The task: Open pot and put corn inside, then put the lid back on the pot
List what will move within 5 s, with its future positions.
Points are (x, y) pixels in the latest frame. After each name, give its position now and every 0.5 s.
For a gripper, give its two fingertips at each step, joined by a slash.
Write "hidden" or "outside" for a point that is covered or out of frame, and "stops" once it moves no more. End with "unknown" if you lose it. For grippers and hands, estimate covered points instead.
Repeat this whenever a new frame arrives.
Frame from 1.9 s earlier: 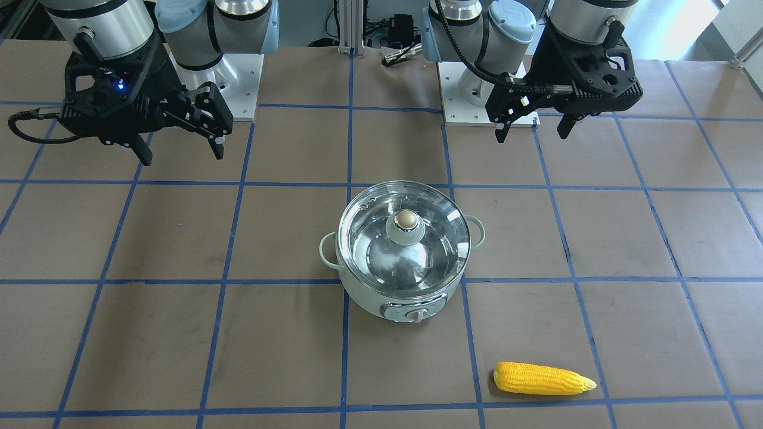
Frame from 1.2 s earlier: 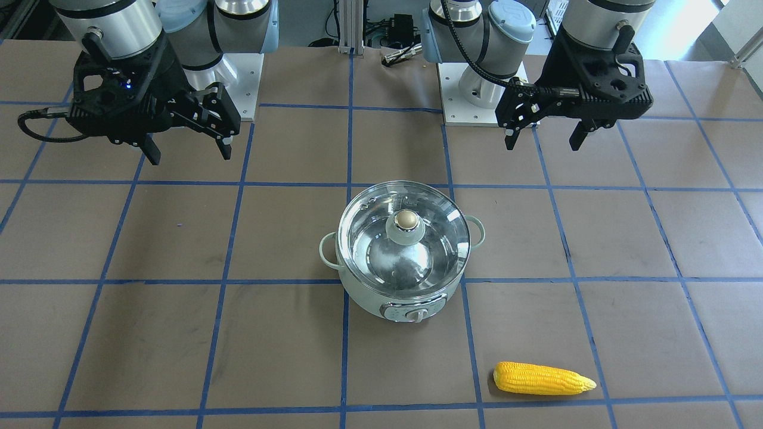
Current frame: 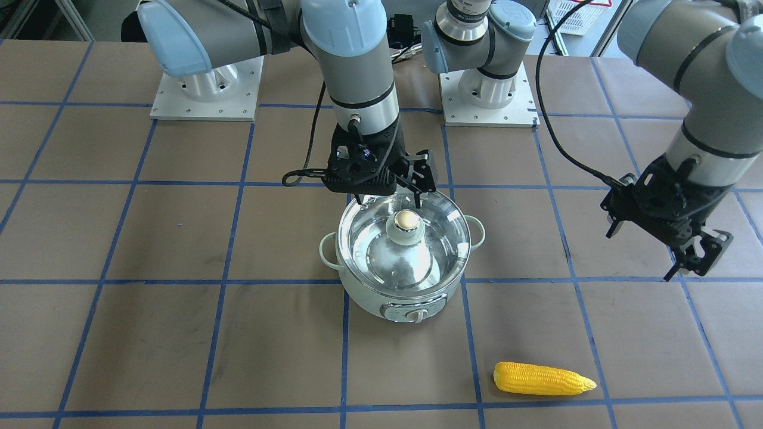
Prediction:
glass pot lid: (403, 236) (403, 236) (403, 236) (404, 236) (405, 236) (386, 230) (333, 213) (281, 196) (239, 186) (210, 184) (181, 182)
yellow corn cob: (542, 379) (542, 379) (542, 379) (542, 379) (542, 379) (542, 378) (542, 374) (542, 370) (520, 344) (471, 292) (423, 242)
robot's left gripper: (664, 274)/(611, 236) (638, 329)/(598, 286) (608, 361)/(579, 315) (589, 389)/(563, 343) (579, 402)/(555, 355) (572, 403)/(550, 356) (567, 401)/(548, 360) (563, 391)/(554, 370) (570, 355)/(561, 334) (527, 272)/(520, 255) (452, 249)/(446, 233)
robot's right gripper: (416, 205)/(363, 200) (434, 213)/(385, 206) (433, 236)/(386, 227) (425, 238)/(385, 229) (419, 233)/(390, 227) (418, 232)/(392, 226) (405, 220)/(379, 214) (326, 194)/(297, 188) (225, 170)/(192, 165) (196, 169)/(163, 165) (191, 170)/(157, 165)

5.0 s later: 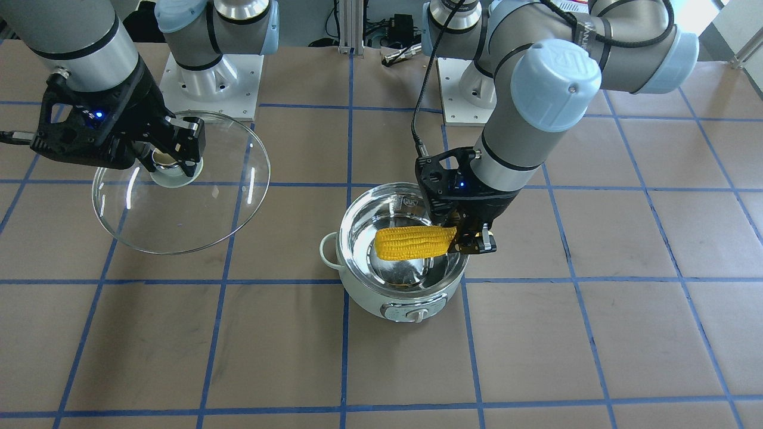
glass pot lid: (181, 182) (180, 182) (179, 182) (179, 182) (182, 183) (190, 183) (254, 191) (348, 202) (404, 212) (415, 221) (417, 227)
yellow corn cob: (423, 242) (415, 245) (406, 247) (403, 255) (402, 257) (398, 245) stops
robot's left gripper: (453, 249)/(447, 233) (439, 247)/(434, 232) (429, 251)/(424, 236) (429, 260)/(422, 241) (434, 269)/(416, 230) (442, 260)/(421, 217) (476, 238)/(446, 194) (558, 201)/(504, 165) (607, 160)/(541, 147) (606, 156)/(547, 161) (589, 160)/(534, 165)
robot's right gripper: (191, 170)/(157, 165) (189, 170)/(155, 165) (189, 170)/(156, 166) (190, 170)/(157, 166) (190, 170)/(156, 166) (193, 171)/(160, 166) (250, 174)/(219, 168) (371, 193)/(342, 186) (418, 209)/(392, 202) (427, 220)/(401, 212) (423, 222)/(397, 215)

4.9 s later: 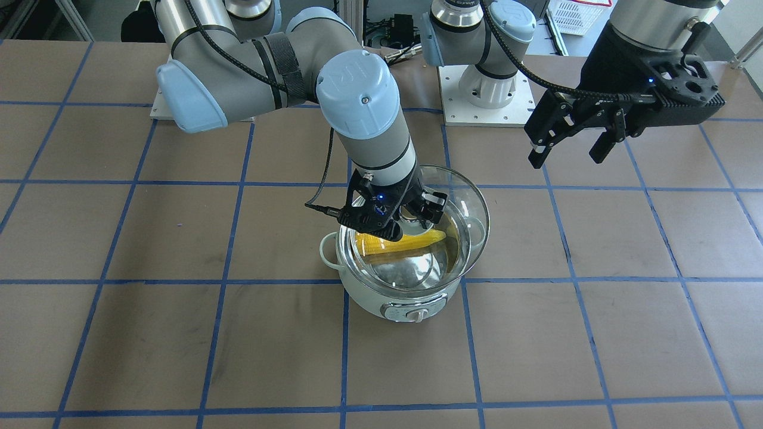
glass pot lid: (418, 226) (415, 228) (411, 229) (408, 231) stops
robot's left gripper: (591, 160)/(535, 165) (606, 154)/(548, 162) (609, 152)/(551, 161) (607, 152)/(549, 160) (604, 153)/(546, 161) (603, 153)/(545, 161) (593, 155)/(536, 161) stops
robot's right gripper: (424, 222)/(399, 214) (417, 223)/(392, 215) (415, 224)/(390, 216) (414, 226)/(389, 218) (413, 228)/(389, 220) (412, 226)/(388, 218) (409, 228)/(386, 219) (405, 231)/(381, 222) (415, 235)/(381, 222) (398, 226)/(349, 213) (262, 187)/(201, 181)

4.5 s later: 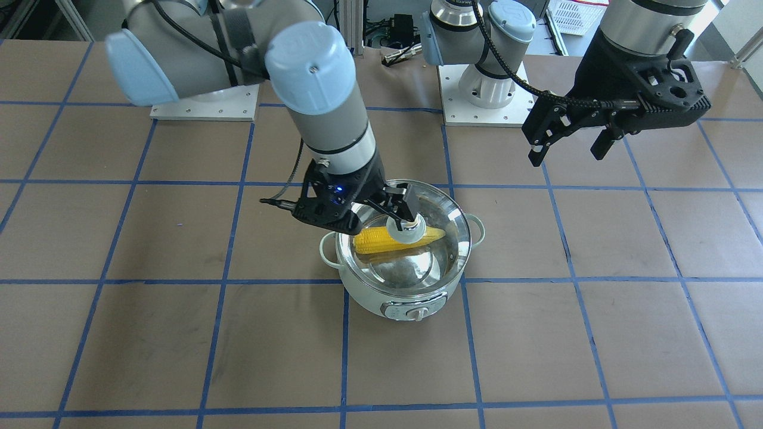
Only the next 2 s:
robot's left gripper: (591, 157)/(535, 163) (588, 156)/(531, 161) (575, 153)/(519, 155) (589, 151)/(532, 156) (588, 151)/(532, 156)
robot's right gripper: (398, 226)/(349, 213) (262, 187)/(201, 181) (175, 174)/(108, 170) (197, 170)/(130, 165) (212, 169)/(145, 164)

